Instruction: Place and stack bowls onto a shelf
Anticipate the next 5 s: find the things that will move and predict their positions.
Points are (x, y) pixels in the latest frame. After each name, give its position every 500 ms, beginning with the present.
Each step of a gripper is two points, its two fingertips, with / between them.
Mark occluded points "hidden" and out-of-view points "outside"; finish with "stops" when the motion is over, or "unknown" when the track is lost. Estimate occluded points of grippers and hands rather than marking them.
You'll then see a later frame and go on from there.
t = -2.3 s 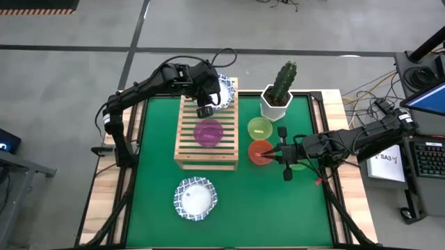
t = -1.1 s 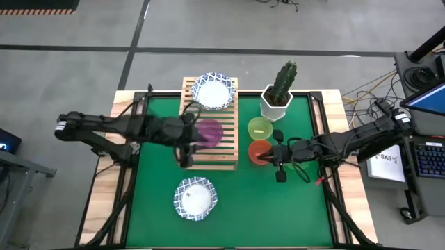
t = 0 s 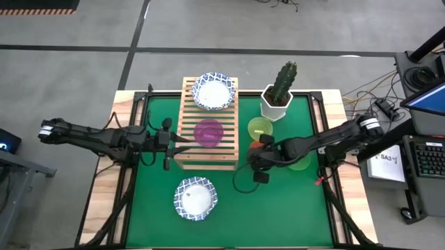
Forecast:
red plastic bowl: (261, 152) (260, 152) (259, 152) (255, 128) (227, 118) (218, 122) (209, 126) (210, 130) stops
robot's right gripper: (252, 161)/(253, 157) (255, 164)/(256, 159) (255, 164)/(256, 164) (251, 142)/(251, 142) (225, 135)/(225, 135) (211, 141)/(211, 141) (208, 141)/(208, 140) (208, 142)/(209, 136) (225, 140)/(227, 134) (256, 140)/(258, 134) (255, 138)/(257, 132)

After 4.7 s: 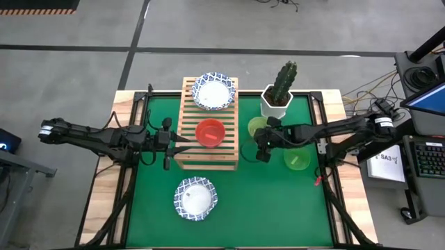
yellow plastic bowl: (260, 128) (260, 128) (260, 124) (254, 121) (230, 122) (224, 123) (218, 124) (212, 129) (210, 132) stops
robot's left gripper: (192, 142)/(192, 146) (192, 141)/(192, 146) (193, 141)/(193, 145) (193, 140)/(193, 145) (193, 140)/(193, 145) (193, 140)/(193, 145) (193, 139)/(193, 144) (193, 139)/(193, 144) (193, 140)/(193, 144) (197, 140)/(197, 144) (199, 152)/(198, 156)
robot's right gripper: (255, 140)/(257, 134) (254, 139)/(255, 134) (256, 138)/(256, 138) (250, 132)/(250, 132) (224, 139)/(224, 139) (217, 137)/(217, 137) (217, 137)/(217, 136) (215, 139)/(216, 134) (220, 144)/(221, 137) (257, 167)/(256, 162) (273, 179)/(276, 173)

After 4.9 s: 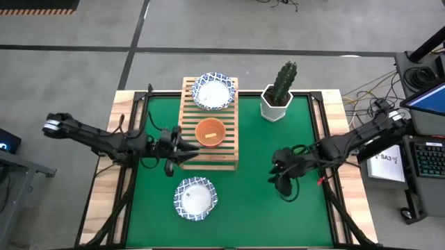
green plastic bowl: (297, 158) (297, 158) (297, 158) (288, 151) (278, 144) (251, 136) (223, 129) (215, 129) (211, 131) stops
robot's left gripper: (199, 150)/(198, 154) (200, 160)/(199, 164) (200, 158)/(199, 162) (200, 158)/(199, 162) (195, 146)/(195, 151) (192, 136)/(193, 141) (193, 137)/(194, 141) (193, 137)/(194, 141) (193, 137)/(194, 142) (197, 161)/(196, 165) (181, 192)/(184, 194)
robot's right gripper: (267, 181)/(269, 175) (287, 164)/(293, 159) (283, 161)/(287, 156) (285, 164)/(285, 163) (271, 157)/(271, 157) (232, 149)/(232, 149) (218, 143)/(218, 143) (214, 138)/(215, 136) (221, 145)/(222, 137) (248, 167)/(248, 161) (258, 165)/(257, 158)

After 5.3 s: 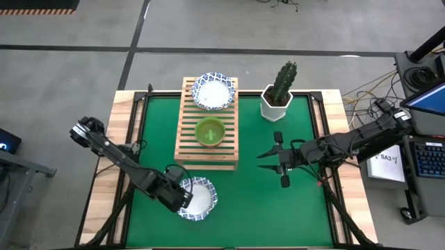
blue and white patterned bowl: (195, 199) (195, 199) (196, 207) (207, 204) (209, 116) (209, 86) (209, 84) (209, 85) (209, 85) (210, 86) (214, 89)
robot's left gripper: (176, 193)/(182, 196) (176, 191)/(184, 195) (180, 199)/(180, 199) (202, 192)/(202, 192) (190, 90)/(190, 90) (193, 72)/(193, 72) (191, 73)/(195, 75) (194, 81)/(199, 86) (189, 78)/(192, 81) stops

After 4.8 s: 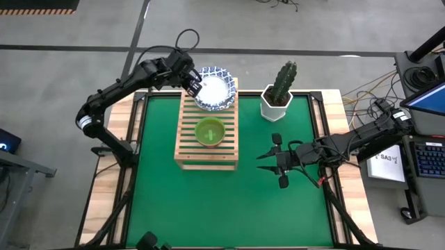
robot's left gripper: (189, 78)/(191, 79) (191, 81)/(192, 82) (186, 84)/(188, 85) (191, 137)/(191, 139) (176, 139)/(176, 141) (173, 144)/(173, 146) (175, 146)/(175, 148) (174, 140)/(175, 141) stops
robot's right gripper: (257, 166)/(256, 160) (257, 166)/(256, 160) (258, 167)/(257, 160) (267, 154)/(266, 148) (272, 146)/(272, 140) (284, 144)/(284, 138) (283, 144)/(283, 138) (282, 134)/(283, 131) stops

